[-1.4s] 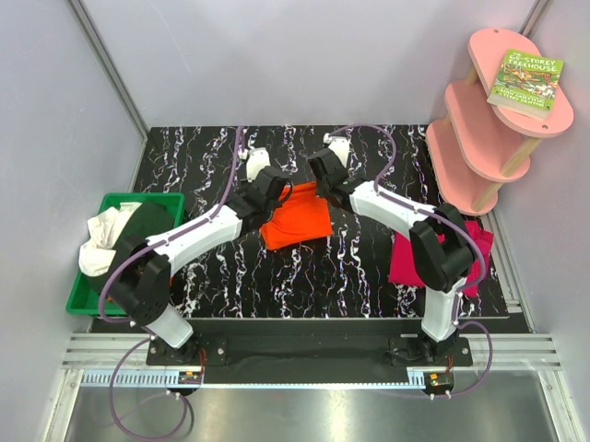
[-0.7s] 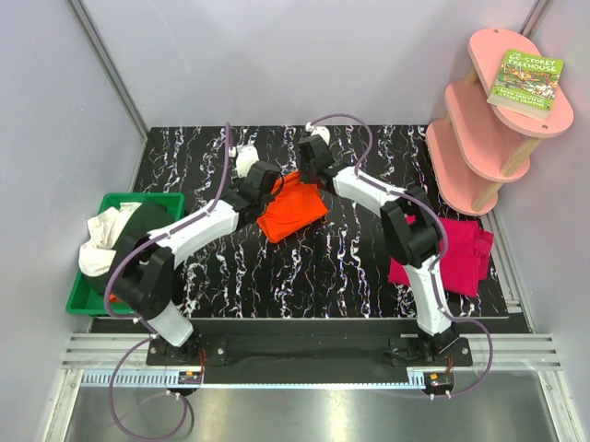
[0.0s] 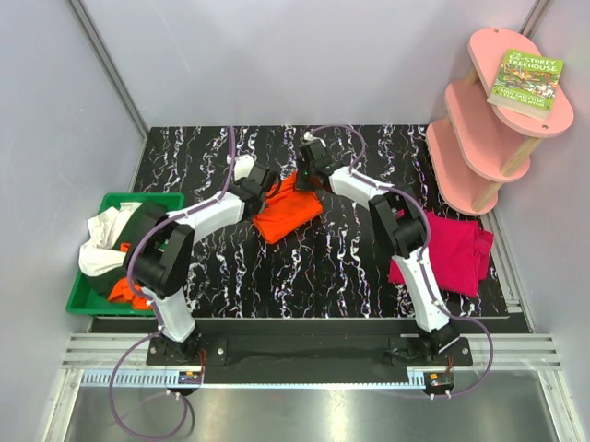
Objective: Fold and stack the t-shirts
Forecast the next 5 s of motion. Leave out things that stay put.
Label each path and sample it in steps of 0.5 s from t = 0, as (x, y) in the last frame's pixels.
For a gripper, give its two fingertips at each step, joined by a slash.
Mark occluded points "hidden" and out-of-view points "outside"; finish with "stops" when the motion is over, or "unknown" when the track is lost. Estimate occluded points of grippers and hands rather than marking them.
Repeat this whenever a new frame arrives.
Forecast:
folded orange t-shirt: (288, 208) (289, 221) (291, 234) (292, 238) (294, 234) (295, 230) (296, 229) (296, 229) (295, 228) (295, 234) (296, 238)
robot's left gripper: (250, 205)/(250, 205) (256, 215)/(256, 215) (260, 234)/(260, 234) (265, 210)/(265, 210) (263, 210)/(263, 210) (259, 211)/(265, 210) (255, 203)/(272, 199) (280, 232)/(280, 232) (280, 234)/(280, 234) (276, 238)/(278, 238) (268, 229)/(283, 227)
robot's right gripper: (298, 188)/(298, 188) (312, 209)/(312, 209) (311, 224)/(311, 224) (321, 223)/(321, 223) (324, 213)/(324, 213) (322, 209)/(322, 209) (323, 199)/(323, 199) (312, 220)/(312, 220) (308, 207)/(308, 207) (314, 219)/(314, 219) (314, 206)/(323, 207)

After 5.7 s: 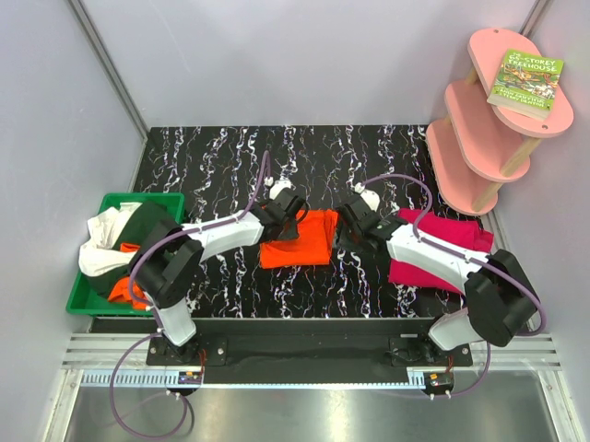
folded orange t-shirt: (296, 239) (296, 238) (296, 238) (296, 238) (304, 237) (317, 235) (354, 235) (397, 233) (410, 242) (419, 246) (426, 248)
robot's left gripper: (284, 233)/(292, 233) (287, 236)/(293, 236) (287, 236)/(292, 236) (285, 237)/(291, 237) (286, 237)/(291, 237) (272, 239)/(290, 236) (259, 240)/(278, 236) (261, 248)/(278, 245) (262, 254)/(278, 251) stops
robot's right gripper: (335, 242)/(350, 245) (325, 243)/(342, 247) (319, 246)/(337, 251) (314, 236)/(330, 241) (324, 241)/(324, 241) (339, 226)/(339, 226) (373, 216)/(373, 216) (419, 212)/(419, 212) (435, 229)/(435, 229) (460, 239)/(460, 239) (458, 254)/(458, 254)

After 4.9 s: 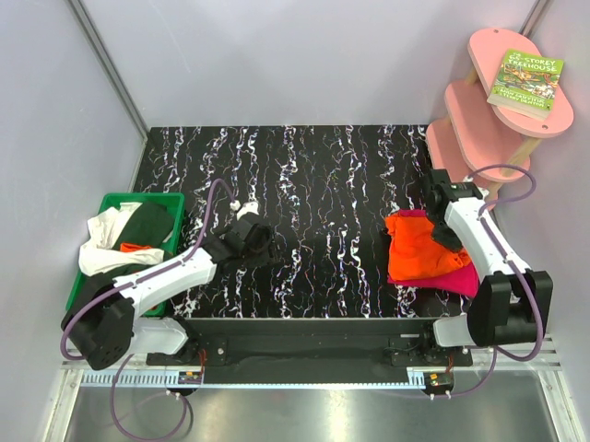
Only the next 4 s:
robot's left gripper: (264, 257)/(280, 255) (264, 257)/(280, 254) (268, 261)/(284, 259) (275, 259)/(291, 258) (275, 260)/(291, 259) (274, 259)/(290, 259) (272, 260)/(288, 260) (267, 259)/(284, 260) (248, 258)/(268, 259)
robot's right gripper: (456, 251)/(456, 251) (462, 259)/(462, 259) (451, 211)/(476, 232) (433, 238)/(433, 238) (444, 252)/(447, 256) (459, 242)/(462, 247) (454, 256)/(458, 262) (446, 233)/(452, 241) (362, 207)/(393, 213)

